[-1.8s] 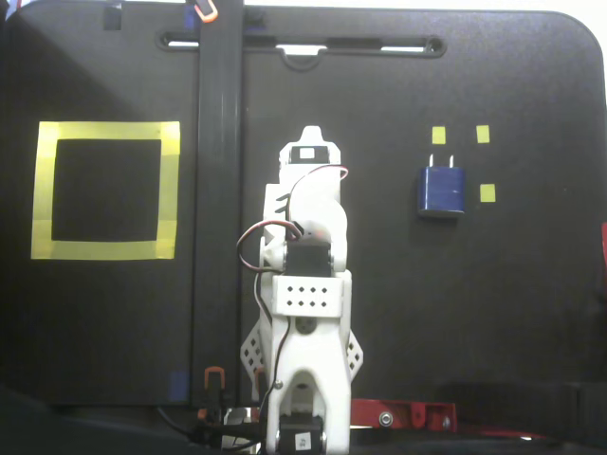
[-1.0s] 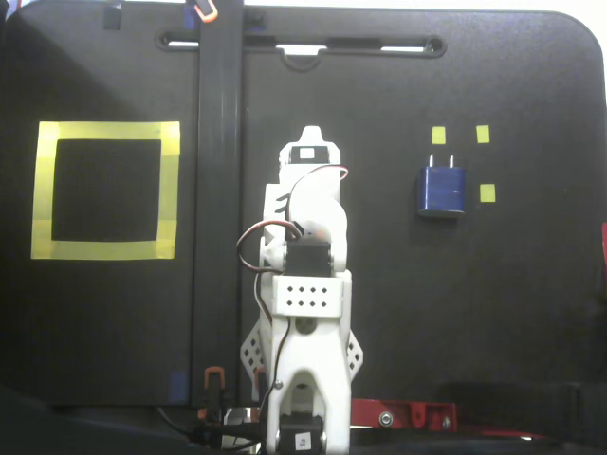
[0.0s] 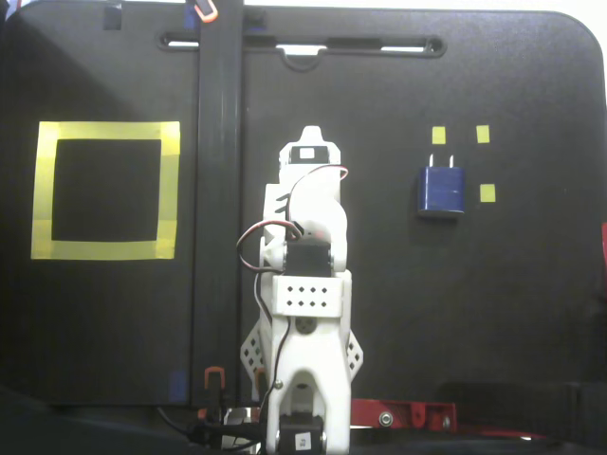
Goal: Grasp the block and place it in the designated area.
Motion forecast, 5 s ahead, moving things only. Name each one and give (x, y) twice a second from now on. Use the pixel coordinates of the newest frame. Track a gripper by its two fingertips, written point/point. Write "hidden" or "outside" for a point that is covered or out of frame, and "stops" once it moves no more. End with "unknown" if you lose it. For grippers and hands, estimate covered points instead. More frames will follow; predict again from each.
gripper: (312, 130)/(312, 130) (313, 112)/(313, 112) (317, 54)/(317, 54) (319, 32)/(319, 32) (349, 40)/(349, 40) (447, 85)/(447, 85) (493, 113)/(493, 113) (488, 103)/(488, 103) (489, 91)/(489, 91) (459, 132)/(459, 132) (441, 167)/(441, 167)

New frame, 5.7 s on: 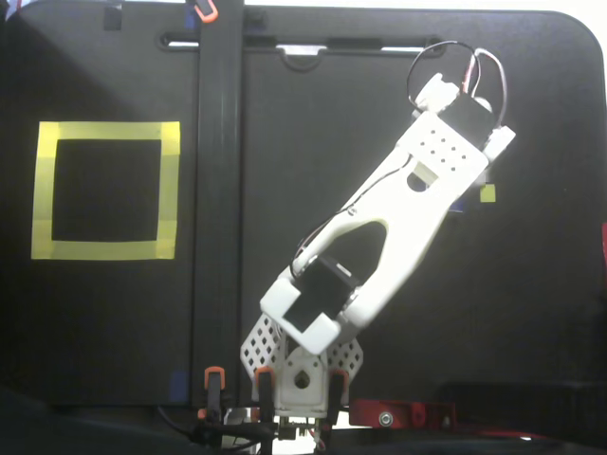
gripper: (458, 164)/(458, 164) (467, 153)/(467, 153) (462, 154)/(462, 154) (461, 161)/(460, 160) (462, 160)/(394, 157) (471, 166)/(400, 164) (482, 171)/(414, 169) (478, 186)/(412, 184) (477, 188)/(413, 187) (472, 193)/(409, 192) (469, 192)/(412, 192)

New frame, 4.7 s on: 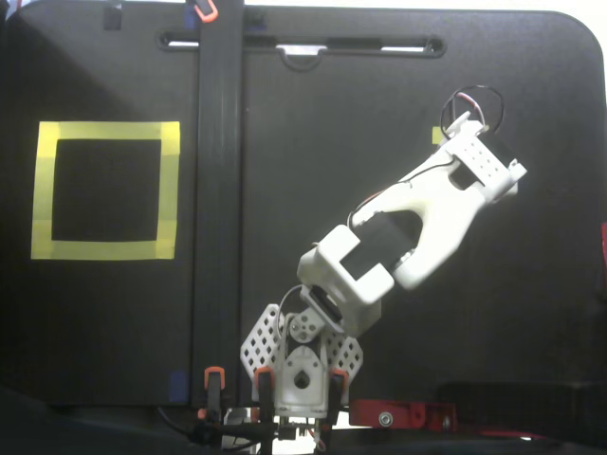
blue plug charger block: hidden hidden hidden hidden hidden hidden hidden hidden hidden (176, 111) (146, 137)
gripper: (471, 193)/(408, 193) (466, 191)/(423, 191) (465, 192)/(422, 193) (464, 192)/(420, 193) (478, 171)/(433, 172) (494, 146)/(446, 148) (488, 144)/(439, 144) (426, 103)/(378, 100) (321, 78)/(274, 75) (232, 91)/(184, 88) (169, 128)/(121, 128)

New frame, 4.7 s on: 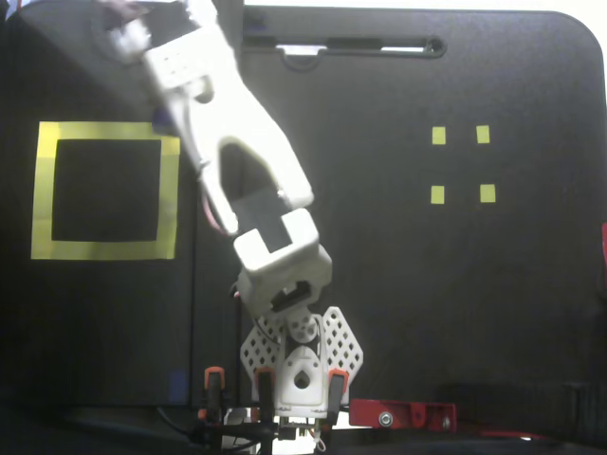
blue plug charger block: (176, 111) (125, 154) (113, 171) (117, 179) stops
gripper: (205, 102)/(157, 100) (153, 144)/(104, 145) (145, 157)/(97, 159) (143, 170)/(99, 173) (142, 177)/(99, 181) (140, 176)/(97, 180) (143, 178)/(73, 185) (143, 177)/(71, 185) (140, 160)/(59, 167) (143, 156)/(60, 162) (144, 156)/(120, 158)

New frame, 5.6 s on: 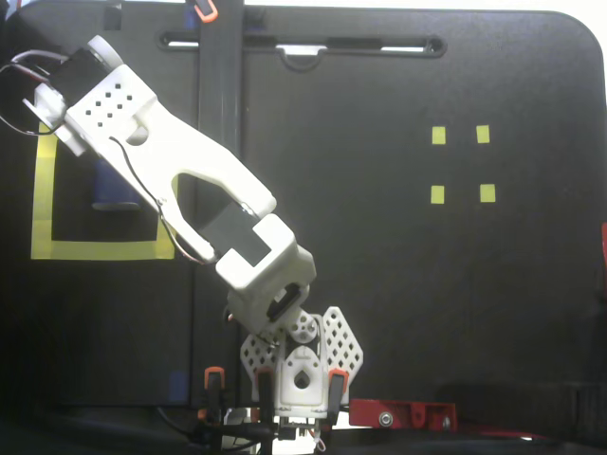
gripper: (132, 145)/(132, 145) (136, 140)/(136, 140) (148, 121)/(148, 121) (262, 73)/(262, 73) (321, 67)/(321, 67) (332, 31)/(332, 31) (328, 38)/(328, 38) (326, 52)/(326, 52) (320, 96)/(320, 96) (318, 130)/(318, 130) (314, 130)/(314, 130)

